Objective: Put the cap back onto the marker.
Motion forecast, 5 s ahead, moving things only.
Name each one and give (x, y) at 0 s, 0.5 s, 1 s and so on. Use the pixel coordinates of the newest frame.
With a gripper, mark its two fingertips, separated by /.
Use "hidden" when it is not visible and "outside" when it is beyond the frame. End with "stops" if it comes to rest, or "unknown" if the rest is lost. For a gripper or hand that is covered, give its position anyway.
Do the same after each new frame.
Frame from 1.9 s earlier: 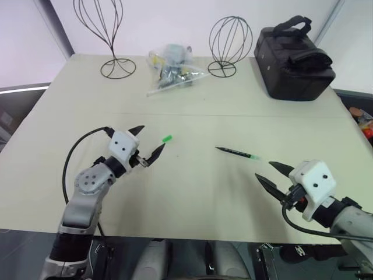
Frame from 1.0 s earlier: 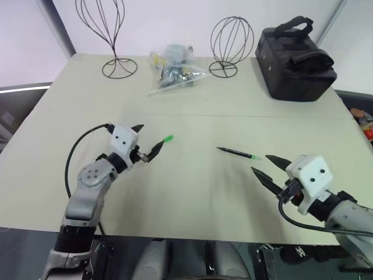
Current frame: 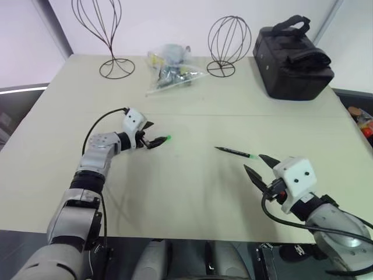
green marker cap: (167, 139) (164, 139) (164, 138) (164, 138) (166, 138) (176, 136) (174, 139) (170, 141) (166, 141) (167, 139) (169, 137)
left gripper: (154, 123)/(168, 138) (157, 130)/(168, 144) (163, 134)/(167, 139) (165, 136)/(167, 140) (167, 136)/(169, 140) (177, 134)/(178, 138) (175, 138)/(176, 142) (172, 139)/(173, 144) (168, 139)/(169, 144) (168, 137)/(170, 142) (170, 134)/(172, 139)
right gripper: (258, 155)/(244, 164) (260, 154)/(244, 163) (262, 154)/(246, 162) (260, 154)/(244, 163) (259, 154)/(245, 163) (258, 152)/(247, 164) (240, 145)/(233, 158) (237, 145)/(233, 157) (236, 146)/(232, 157) (237, 149)/(234, 158) (241, 155)/(239, 160)

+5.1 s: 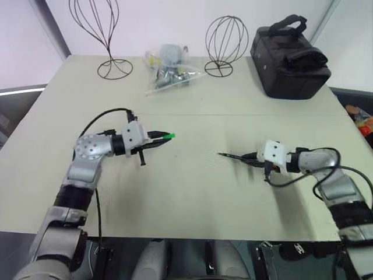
green marker cap: (169, 136) (176, 135) (182, 134) (188, 133) (192, 135) (192, 137) stops
black marker with green end: (242, 159) (237, 152) (233, 144) (228, 140) (227, 139) stops
left gripper: (171, 134)/(172, 139) (178, 133)/(178, 138) (185, 132)/(185, 137) (191, 130)/(191, 135) (194, 132)/(194, 138) (194, 133)/(194, 139) stops
right gripper: (241, 156)/(240, 160) (237, 149)/(236, 154) (232, 142)/(231, 147) (227, 137)/(227, 142) stops

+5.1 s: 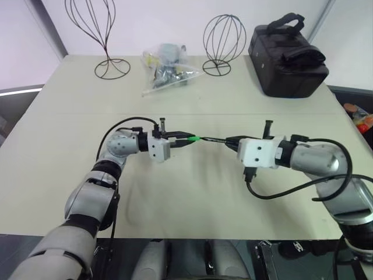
green marker cap: (194, 139) (195, 140) (195, 142) (193, 143) (191, 144) (192, 147) (209, 138) (235, 121) (261, 134) (265, 143) (261, 147)
black marker with green end: (226, 141) (223, 144) (221, 145) (219, 145) (216, 145) (218, 148) (233, 143) (253, 136) (270, 153) (272, 161) (267, 164)
left gripper: (196, 135)/(196, 141) (197, 137)/(197, 142) (198, 139)/(197, 145) (196, 140)/(195, 145) (197, 139)/(196, 149) (204, 135)/(202, 160) (191, 131)/(191, 159) (172, 120)/(184, 142) (171, 121)/(187, 141) (178, 139)/(178, 169) (182, 142)/(180, 173)
right gripper: (226, 138)/(224, 144) (223, 140)/(222, 146) (221, 142)/(220, 148) (219, 142)/(218, 147) (216, 142)/(216, 148) (217, 145)/(217, 150) (233, 139)/(233, 145) (255, 134)/(251, 138) (273, 152)/(268, 155) (275, 159)/(269, 161) (270, 162)/(264, 164)

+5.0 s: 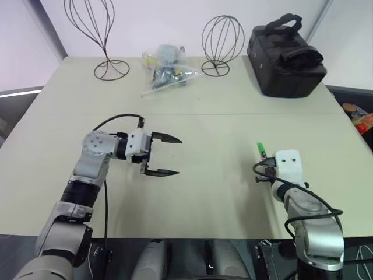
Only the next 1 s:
right gripper: (270, 162)/(264, 164) (283, 165)/(262, 172) (292, 174)/(270, 189)

